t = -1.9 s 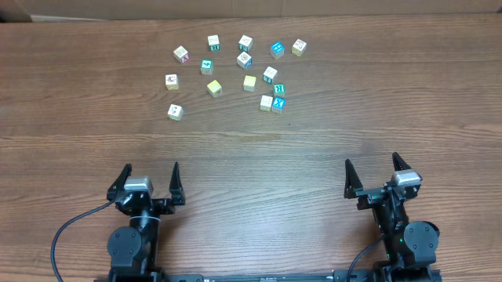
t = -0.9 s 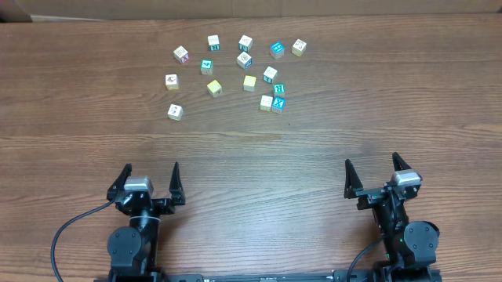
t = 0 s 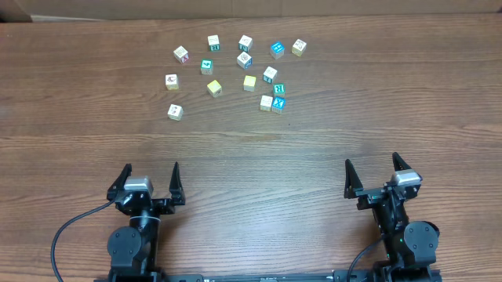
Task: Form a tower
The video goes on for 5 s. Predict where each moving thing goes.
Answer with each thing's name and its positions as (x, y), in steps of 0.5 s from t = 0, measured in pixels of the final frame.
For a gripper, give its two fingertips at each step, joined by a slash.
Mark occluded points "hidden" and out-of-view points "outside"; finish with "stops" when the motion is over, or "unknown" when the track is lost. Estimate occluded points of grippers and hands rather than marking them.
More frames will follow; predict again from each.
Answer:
robot's left gripper: (132, 166)/(174, 164) (132, 166)/(174, 164) (132, 166)/(174, 164) (122, 163)/(166, 159) (99, 155)/(153, 155) (79, 121)/(144, 126) outside/(137, 4) (143, 37)/(176, 42) (162, 93)/(190, 96) (167, 108)/(193, 110) (162, 103)/(193, 105)

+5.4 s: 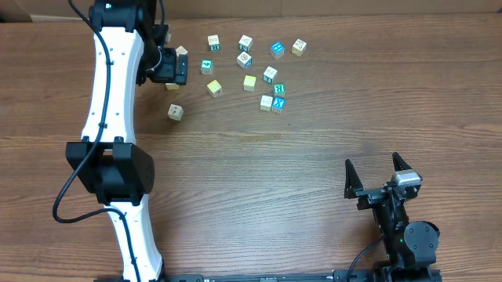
robot's left gripper: (144, 82)/(184, 83) (154, 85)/(194, 88) (148, 86)/(190, 87) (135, 96)/(176, 94) (147, 90)/(172, 92) (160, 107)/(183, 112) (162, 108)/(180, 111) (170, 108)/(185, 111) (172, 112)/(184, 114) (169, 115)/(178, 116) (174, 113)/(184, 113)

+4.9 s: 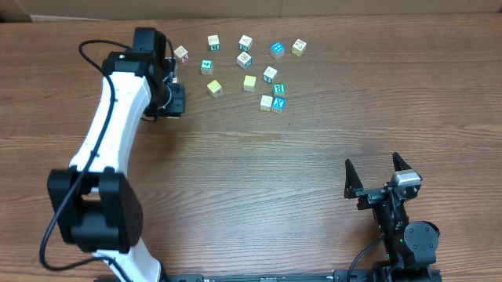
white picture block: (173, 111) (198, 140) hidden (172, 130) hidden hidden hidden hidden (185, 145) hidden hidden
robot's left gripper: (168, 111)/(179, 111) (188, 131)/(200, 130) (176, 133)/(199, 131) (155, 129)/(177, 121) (162, 128)/(174, 121) (162, 129)/(175, 122) (166, 131)/(174, 126) (176, 137)/(184, 135) (183, 150)/(192, 148) (191, 153)/(203, 153) (188, 151)/(206, 150)

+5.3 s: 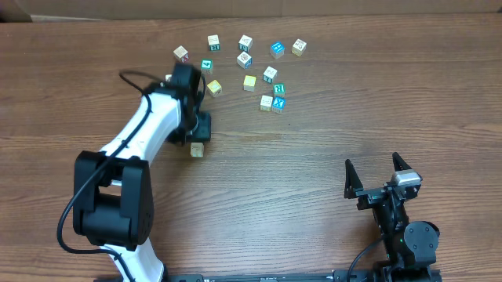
cream block with yellow side: (266, 103) (266, 103) (266, 103) (266, 103) (266, 103) (266, 103) (266, 103) (266, 103) hidden (213, 108) (189, 122)
robot's left gripper: (187, 133)/(206, 132) (185, 55)/(208, 55) (237, 75)/(254, 75) (260, 94)/(278, 96) (257, 94)/(273, 96) (256, 98)/(267, 99) (255, 100)/(263, 101) (254, 101)/(264, 102) (253, 104)/(259, 105) (219, 96)/(226, 97) (178, 120)/(184, 119)

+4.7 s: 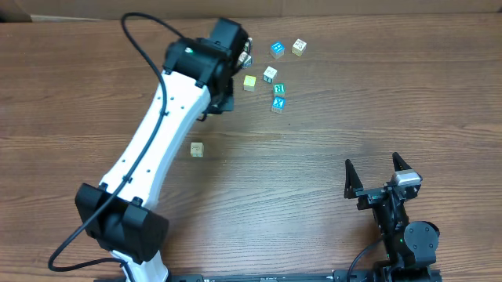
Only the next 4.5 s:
cream block with yellow side: (213, 108) (183, 129) (191, 141) (193, 144) stops
robot's left gripper: (198, 105)/(205, 105) (182, 125)/(189, 125) (188, 136)/(194, 136) (190, 141)/(196, 141) (190, 142)/(197, 142) stops

